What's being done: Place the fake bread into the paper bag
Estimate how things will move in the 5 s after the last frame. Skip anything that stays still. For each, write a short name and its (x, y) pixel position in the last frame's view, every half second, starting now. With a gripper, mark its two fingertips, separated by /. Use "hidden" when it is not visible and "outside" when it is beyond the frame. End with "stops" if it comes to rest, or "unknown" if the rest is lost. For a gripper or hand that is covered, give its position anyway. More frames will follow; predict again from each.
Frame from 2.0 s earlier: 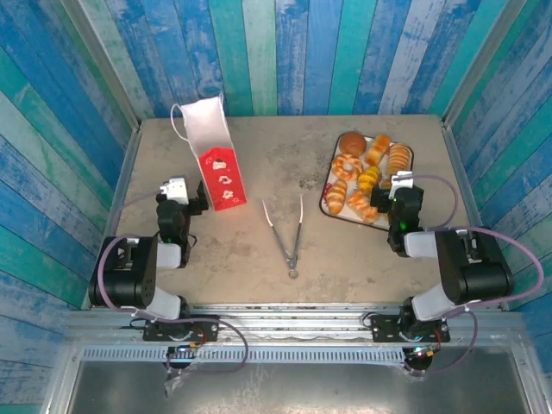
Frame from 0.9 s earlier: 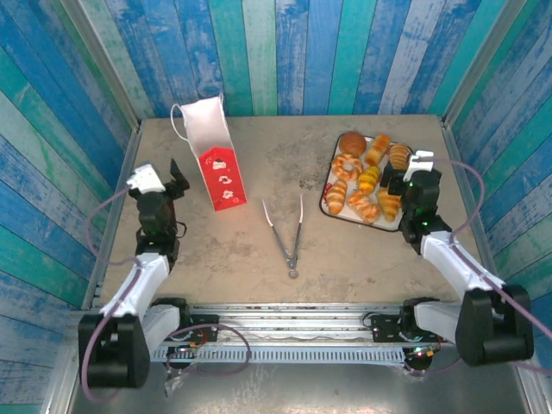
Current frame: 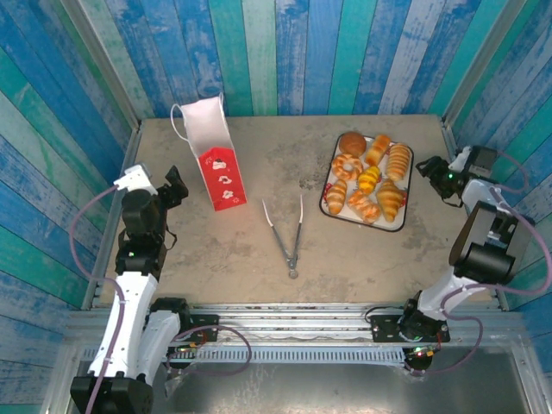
white tray with dark rim: (367, 181) (367, 181) (367, 181) (360, 179) (354, 176) (349, 175) (345, 174) stops
rectangular orange bread: (378, 149) (378, 149) (378, 149) (368, 147) (359, 144) (352, 142) (346, 142) stops
yellow striped bread roll: (368, 179) (368, 179) (368, 179) (361, 177) (354, 175) (349, 173) (345, 173) stops
round brown bun: (352, 144) (352, 144) (352, 144) (343, 143) (334, 141) (327, 141) (321, 141) stops
ring-shaped bread: (347, 166) (347, 166) (347, 166) (339, 165) (331, 164) (325, 163) (321, 164) stops
long ridged loaf: (398, 162) (398, 162) (398, 162) (389, 158) (380, 154) (373, 151) (368, 151) stops
small striped croissant: (336, 197) (336, 197) (336, 197) (330, 196) (325, 195) (321, 195) stops
braided bread: (363, 206) (363, 206) (363, 206) (358, 204) (353, 201) (349, 200) stops
large golden croissant: (389, 200) (389, 200) (389, 200) (383, 196) (378, 192) (373, 189) (369, 189) stops
robot's left gripper: (146, 181)/(174, 168) (146, 181)/(175, 168) (146, 181)/(175, 169) (147, 181)/(176, 169) (148, 182)/(177, 169) (150, 181)/(178, 169) (154, 180)/(182, 168) (169, 205)/(191, 190) (188, 216)/(204, 199) stops
robot's right gripper: (418, 166)/(430, 180) (412, 181)/(417, 187) (410, 184)/(413, 187) (407, 184)/(408, 185) (401, 178)/(402, 179) (381, 169)/(382, 170) (389, 162)/(402, 166) (335, 174)/(363, 176) (280, 244)/(310, 238) (272, 244)/(302, 239) (278, 247)/(305, 242)

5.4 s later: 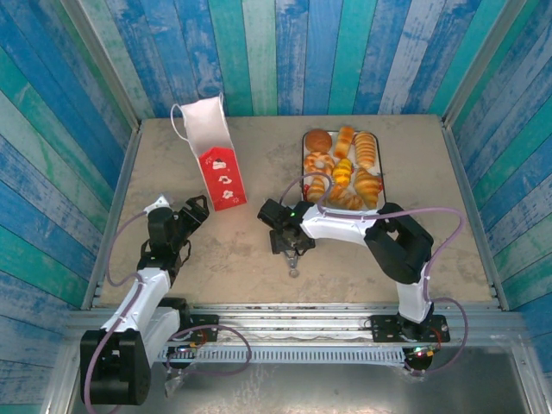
red and white paper bag: (214, 153) (214, 153) (214, 153) (214, 153) (214, 153) (214, 153) (218, 154) (235, 158) (253, 164) (265, 171) (267, 172)
metal tongs with white tips: (287, 235) (293, 226) (302, 202) (323, 166) (325, 172) (325, 171) (328, 169) (344, 162) (361, 159) (372, 166) (368, 168)
robot's left gripper: (188, 214)/(204, 198) (186, 214)/(203, 199) (171, 185)/(192, 171) (172, 146)/(197, 131) (181, 156)/(201, 143) (187, 146)/(193, 142) (191, 142)/(191, 142) (205, 144)/(206, 143) (225, 158)/(226, 158) (225, 160)/(240, 154) (177, 158)/(207, 151)
robot's right gripper: (280, 245)/(303, 242) (287, 239)/(303, 238) (296, 212)/(310, 210) (311, 174)/(325, 173) (314, 182)/(327, 179) (315, 182)/(328, 179) (316, 181)/(329, 179) (339, 168)/(353, 167) (349, 168)/(363, 167) (364, 176)/(378, 178) (355, 176)/(370, 178)

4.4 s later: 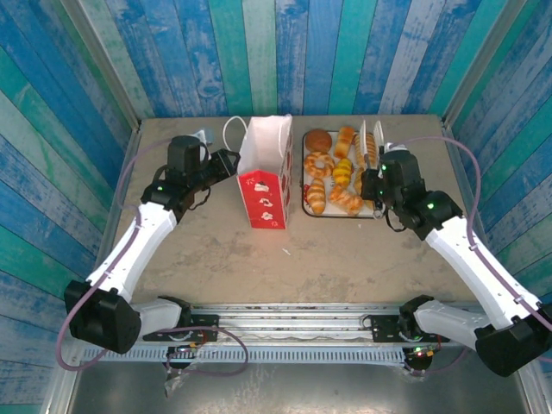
metal tongs with white tips: (373, 166) (367, 170) (369, 160) (364, 155) (360, 150) (353, 153) (354, 155) (358, 144) (361, 133) (339, 130) (294, 140)
rectangular orange bread: (343, 141) (343, 141) (343, 141) (344, 141) (345, 141) (345, 141) (346, 141) (346, 115) (346, 89) (316, 79) (264, 94)
robot's left gripper: (228, 161)/(239, 156) (188, 155)/(217, 149) (176, 196)/(204, 188) (183, 218)/(207, 205) (174, 214)/(199, 201) (171, 214)/(197, 201) (167, 208)/(194, 195) (161, 189)/(190, 176) (173, 138)/(202, 132) (226, 129)/(243, 129) (233, 132)/(236, 132)
robot's right gripper: (363, 175)/(376, 176) (357, 178)/(371, 180) (357, 166)/(371, 170) (348, 161)/(363, 167) (345, 156)/(360, 162) (337, 161)/(353, 166) (339, 165)/(352, 169) (346, 167)/(352, 169) (358, 144)/(365, 146) (337, 142)/(343, 141) (283, 157)/(289, 156)

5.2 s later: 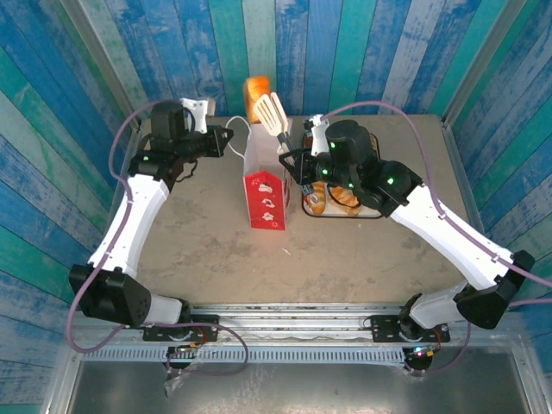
metal tongs with white tips: (286, 144) (287, 159) (297, 166) (298, 168) (298, 167) (294, 159) (290, 129) (319, 107) (373, 127) (373, 166) (360, 178)
rectangular orange bread: (257, 100) (261, 123) (274, 134) (275, 137) (276, 138) hidden hidden hidden hidden hidden hidden
robot's left gripper: (232, 133)/(232, 133) (221, 136)/(222, 136) (217, 137)/(218, 137) (217, 137)/(218, 137) (218, 138)/(218, 138) (220, 138)/(222, 138) (217, 134)/(233, 134) (183, 136)/(215, 140) (169, 167)/(202, 167) (173, 187)/(203, 183) (180, 193)/(207, 187)
robot's right gripper: (281, 158)/(287, 157) (284, 171)/(290, 170) (294, 178)/(301, 177) (292, 180)/(303, 179) (289, 179)/(304, 177) (285, 175)/(300, 172) (278, 141)/(291, 139) (308, 114)/(320, 112) (359, 138)/(373, 141) (360, 176)/(373, 178) (353, 188)/(367, 190)

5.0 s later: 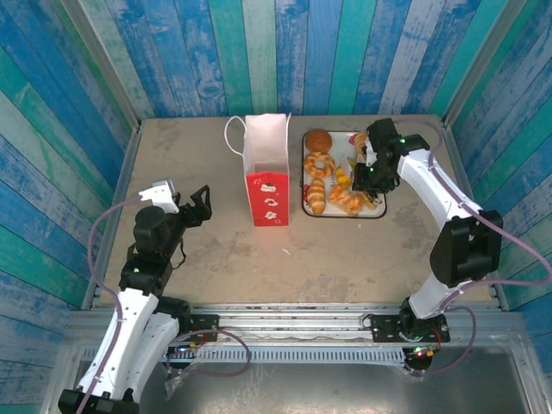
metal tongs with white tips: (360, 178) (359, 177) (358, 177) (356, 179) (356, 179) (357, 168) (357, 148) (350, 134) (308, 137) (287, 149) (289, 160)
yellow striped bread roll: (345, 173) (345, 173) (345, 173) (346, 173) (347, 173) (346, 153) (343, 119) (331, 93) (281, 97) (258, 112) (260, 129)
robot's left gripper: (180, 193)/(207, 187) (181, 191)/(208, 186) (181, 191)/(208, 185) (181, 191)/(208, 185) (181, 191)/(208, 185) (179, 189)/(206, 183) (179, 163)/(207, 157) (202, 123)/(230, 119) (227, 125)/(241, 124) (230, 123)/(231, 123) (225, 127)/(225, 127)
robot's right gripper: (354, 188)/(367, 190) (352, 187)/(366, 188) (350, 187)/(365, 188) (347, 189)/(363, 190) (345, 193)/(359, 194) (351, 190)/(356, 190) (357, 163)/(363, 163) (346, 141)/(351, 140) (300, 145)/(305, 143) (282, 157)/(287, 156) (284, 176)/(289, 174)

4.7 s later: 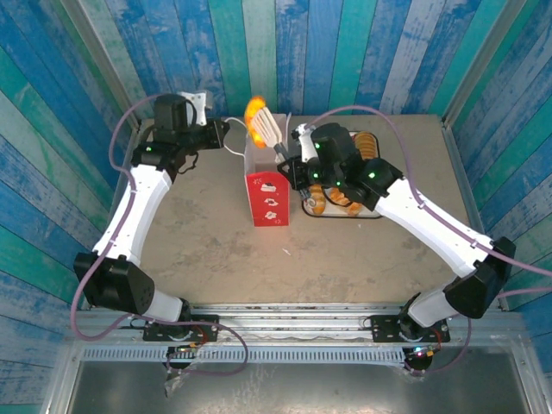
metal tongs with white tips: (285, 155) (291, 163) (296, 168) (298, 170) (298, 170) (298, 170) (297, 176) (296, 176) (293, 169) (306, 151) (341, 142)
yellow striped bread roll: (256, 122) (263, 133) (268, 141) (269, 143) (268, 144) (267, 146) (266, 153) (264, 161) (270, 167) (274, 170) (274, 170)
robot's left gripper: (228, 126)/(229, 126) (222, 126)/(223, 126) (221, 126)/(221, 126) (221, 127)/(221, 127) (221, 128)/(222, 128) (221, 128)/(222, 128) (220, 128)/(221, 128) (220, 128)/(221, 128) (217, 129)/(225, 128) (189, 122)/(220, 120) (163, 147)/(196, 143)
robot's right gripper: (279, 167)/(284, 166) (286, 176)/(291, 174) (292, 182)/(297, 180) (293, 181)/(298, 179) (293, 172)/(298, 170) (295, 183)/(301, 180) (295, 190)/(300, 187) (291, 193)/(303, 186) (288, 189)/(302, 181) (287, 170)/(301, 162) (343, 144)/(358, 142)

